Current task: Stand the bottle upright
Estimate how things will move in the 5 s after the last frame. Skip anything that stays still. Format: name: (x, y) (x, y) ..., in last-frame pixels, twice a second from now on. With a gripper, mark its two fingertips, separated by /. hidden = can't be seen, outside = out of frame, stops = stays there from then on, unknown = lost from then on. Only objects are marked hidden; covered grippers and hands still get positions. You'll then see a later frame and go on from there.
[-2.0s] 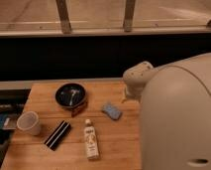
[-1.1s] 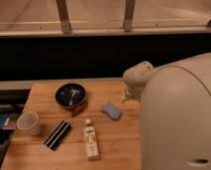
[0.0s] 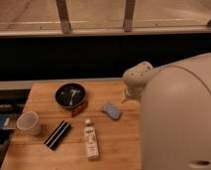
robot's right gripper: (123, 102)/(139, 101) (113, 104)/(130, 101) (98, 109)/(114, 104) (91, 112)/(108, 106) (90, 116)/(107, 109) (87, 121)/(103, 114) (81, 126)/(97, 118) (79, 129)/(94, 122) (79, 130)/(94, 123) (81, 130)/(96, 123) (83, 129)/(95, 124)

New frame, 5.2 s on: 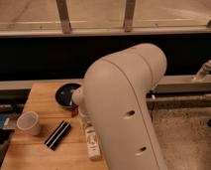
white plastic drink bottle: (93, 141) (94, 141) (95, 137) (96, 121) (93, 104) hidden hidden hidden hidden hidden hidden
robot's right gripper: (85, 128)/(92, 125) (87, 127)/(89, 126) (88, 122)/(90, 122) (91, 105)/(93, 105) (88, 86)/(89, 86) (86, 82)/(87, 82) (93, 85)/(94, 84) (93, 82)/(94, 82) (91, 83)/(92, 83) (93, 86)/(94, 86) (93, 83)/(94, 83)

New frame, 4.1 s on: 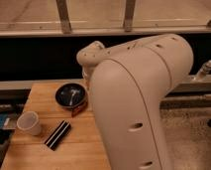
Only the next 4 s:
robot's right gripper: (91, 84)/(92, 83) (93, 86)/(94, 85) (92, 83)/(94, 82) (91, 83)/(92, 82) (89, 81)/(90, 81) (91, 80)/(92, 80) (90, 80)/(96, 79) (85, 81)/(100, 78) (84, 80)/(101, 77)

